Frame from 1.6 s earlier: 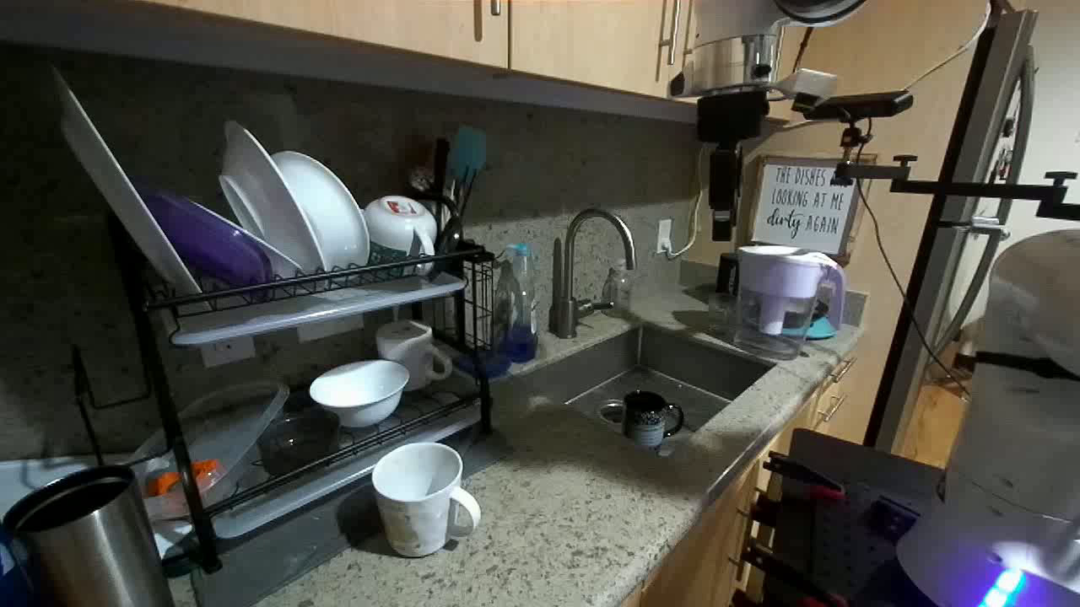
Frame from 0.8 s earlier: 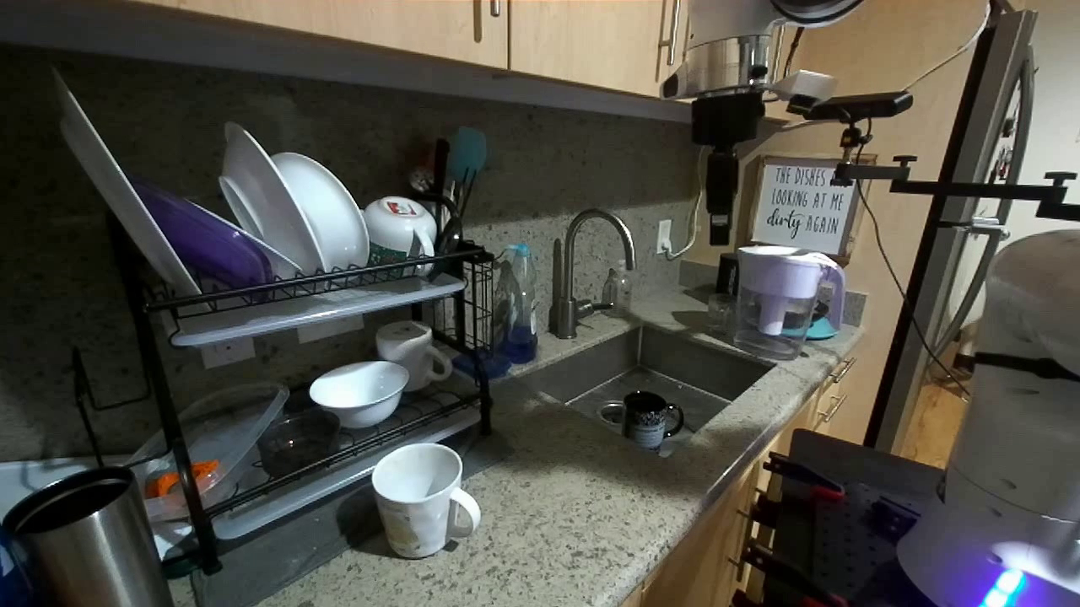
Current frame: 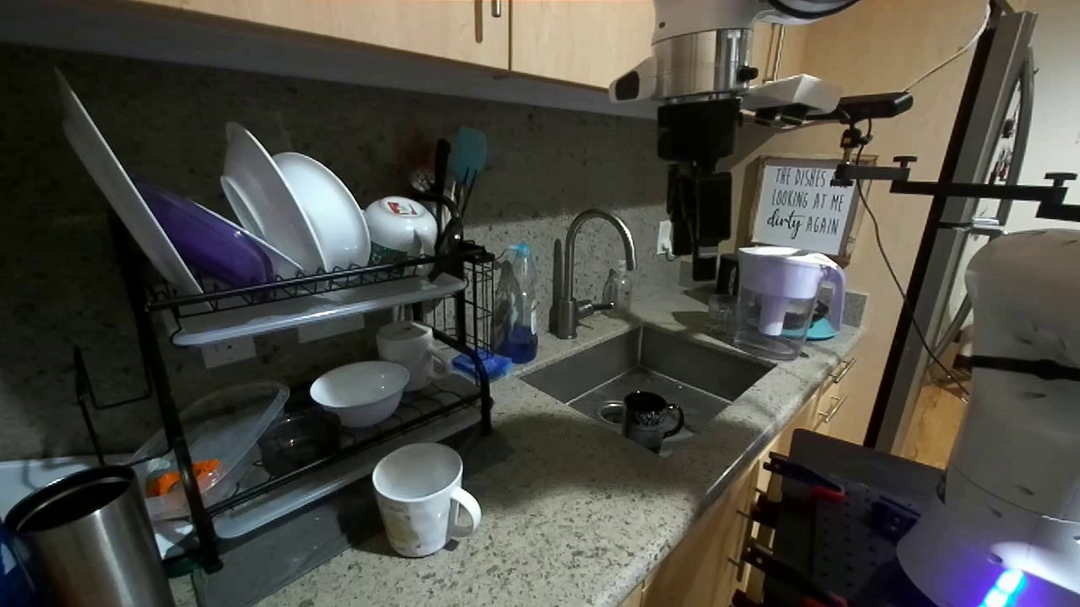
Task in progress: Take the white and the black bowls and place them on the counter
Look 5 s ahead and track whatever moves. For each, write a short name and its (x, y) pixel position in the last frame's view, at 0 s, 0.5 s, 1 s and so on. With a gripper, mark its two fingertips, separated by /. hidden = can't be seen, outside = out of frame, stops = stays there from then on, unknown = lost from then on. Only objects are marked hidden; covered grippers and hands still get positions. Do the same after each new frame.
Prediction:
gripper: (678, 255)/(699, 278) (622, 263)/(659, 296) (598, 265)/(637, 302) (594, 268)/(635, 307) (559, 291)/(607, 340) (501, 288)/(549, 341) (455, 305)/(497, 355) (439, 319)/(478, 366) (435, 329)/(473, 376) (408, 353)/(427, 403) (396, 350)/(399, 401)

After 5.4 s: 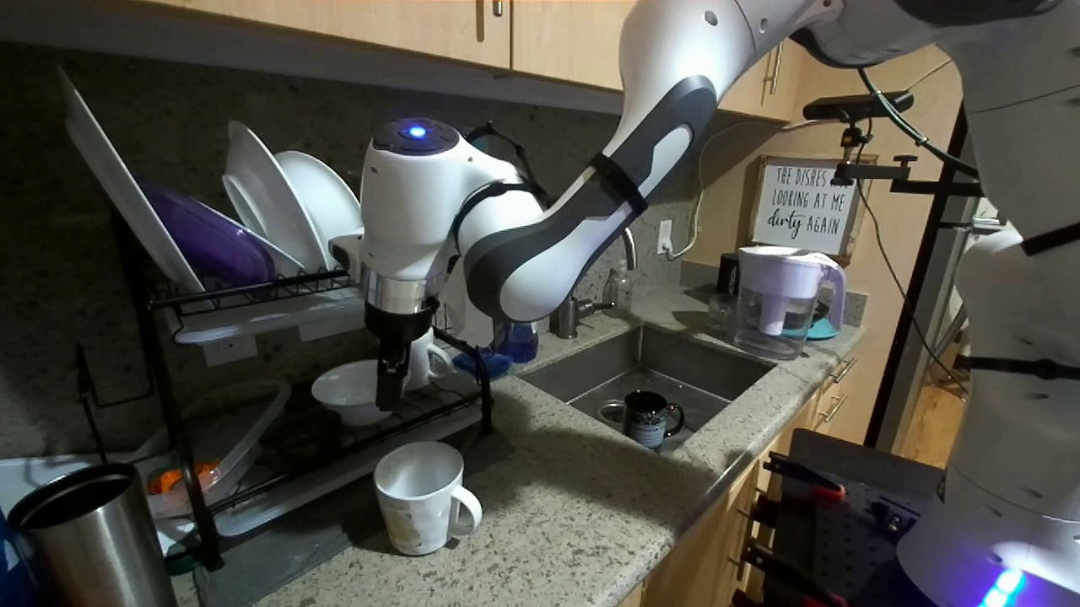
gripper: (394, 353)/(388, 405) (388, 363)/(375, 416) (380, 365)/(364, 418) (377, 356)/(348, 406) (392, 366)/(357, 414) (403, 382)/(369, 429) (393, 379)/(357, 425) (387, 389)/(362, 421) (376, 408)/(369, 418) (369, 412)/(366, 417) (356, 417)/(354, 422)

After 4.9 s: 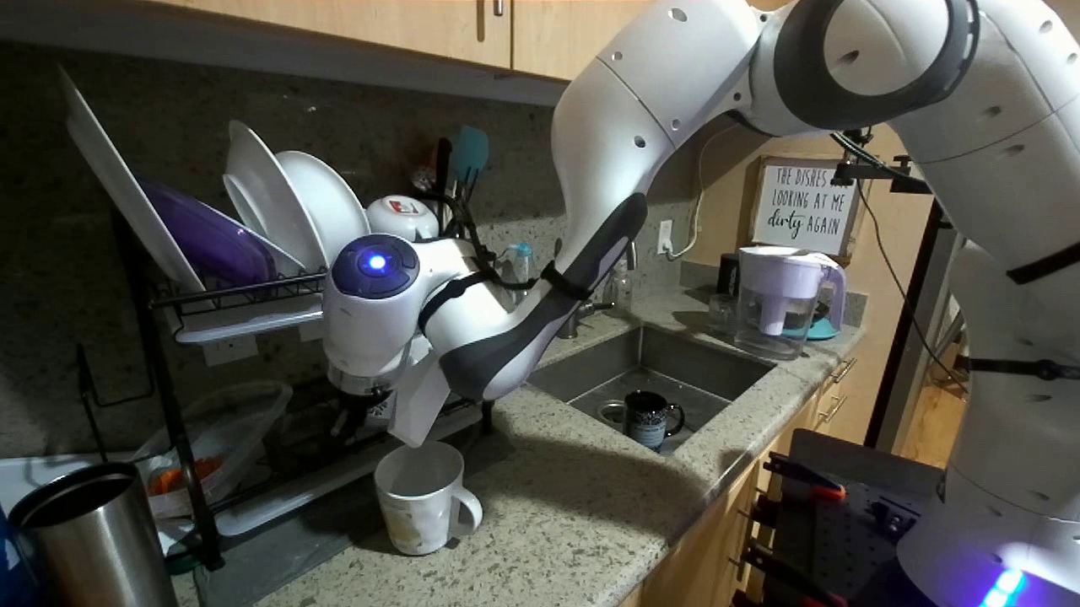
white bowl: (366, 379) (362, 391) (359, 402) (339, 439) (304, 493) (289, 531) (282, 562) (276, 593) hidden hidden hidden
gripper: (359, 417)/(356, 421) (354, 415)/(352, 420) (354, 428)/(352, 434) (343, 474)/(343, 480) (328, 523)/(331, 530) (328, 553)/(332, 560) (333, 568)/(337, 575) outside outside outside outside

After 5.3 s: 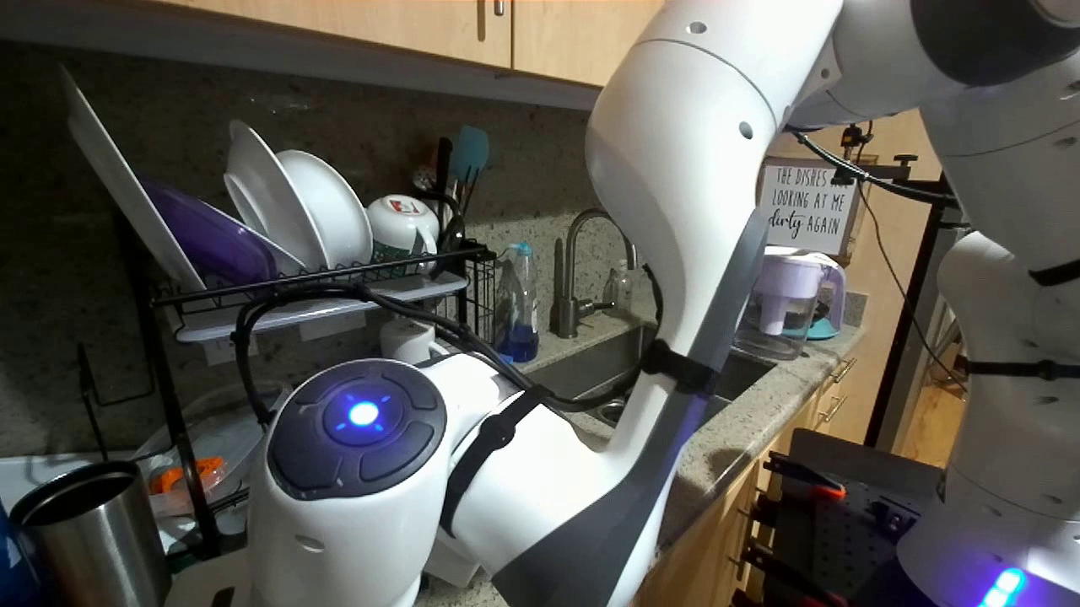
gripper: outside outside outside outside outside (233, 587)/outside (246, 528)/outside (279, 460)/(296, 544) (301, 420)/(301, 496) stops

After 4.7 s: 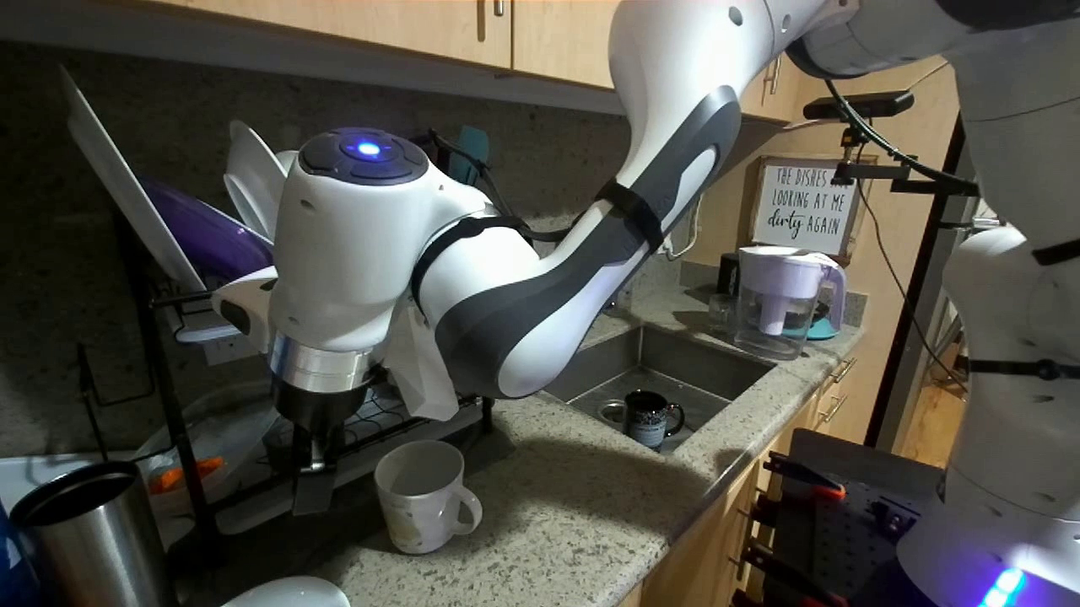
gripper: (304, 426)/(304, 502) (304, 427)/(296, 499) (289, 446)/(279, 487) (292, 437)/(281, 471) (299, 431)/(284, 470) (303, 423)/(284, 467) (306, 430)/(289, 465) (308, 434)/(295, 458) (303, 444)/(301, 448) stops

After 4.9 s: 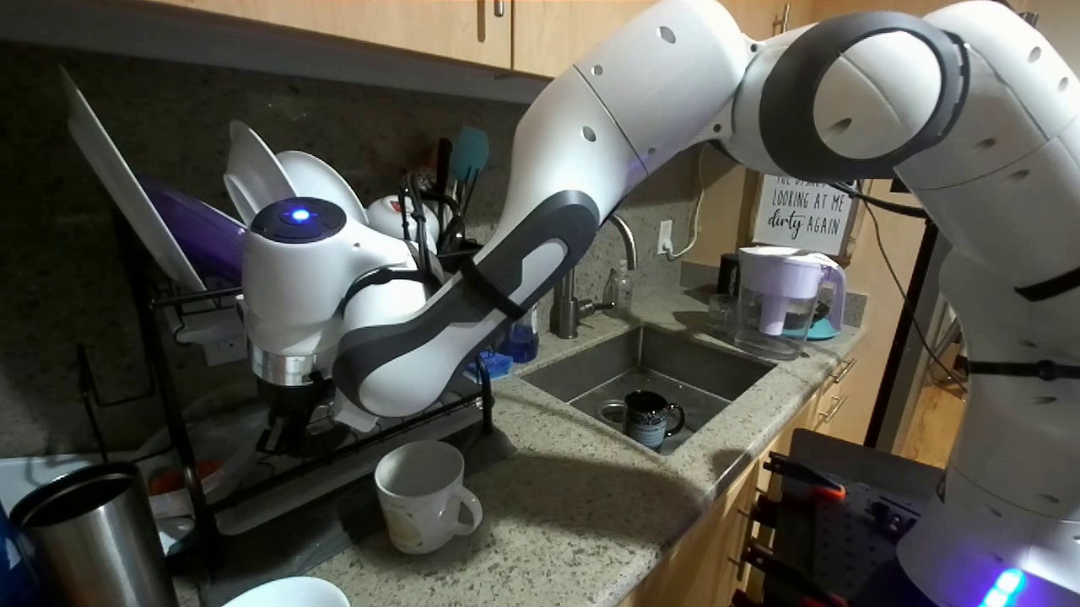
black bowl: (307, 428) (298, 419) (289, 386) (286, 424) (292, 466) (295, 530) (292, 544) (292, 544) (289, 555) (280, 592) hidden
gripper: (295, 439)/(293, 442) (284, 432)/(282, 436) (274, 404)/(273, 408) (274, 443)/(273, 447) (289, 487)/(289, 491) (302, 552)/(303, 556) (304, 576)/(306, 580) (307, 554)/(309, 558) (306, 572)/(307, 576) outside outside

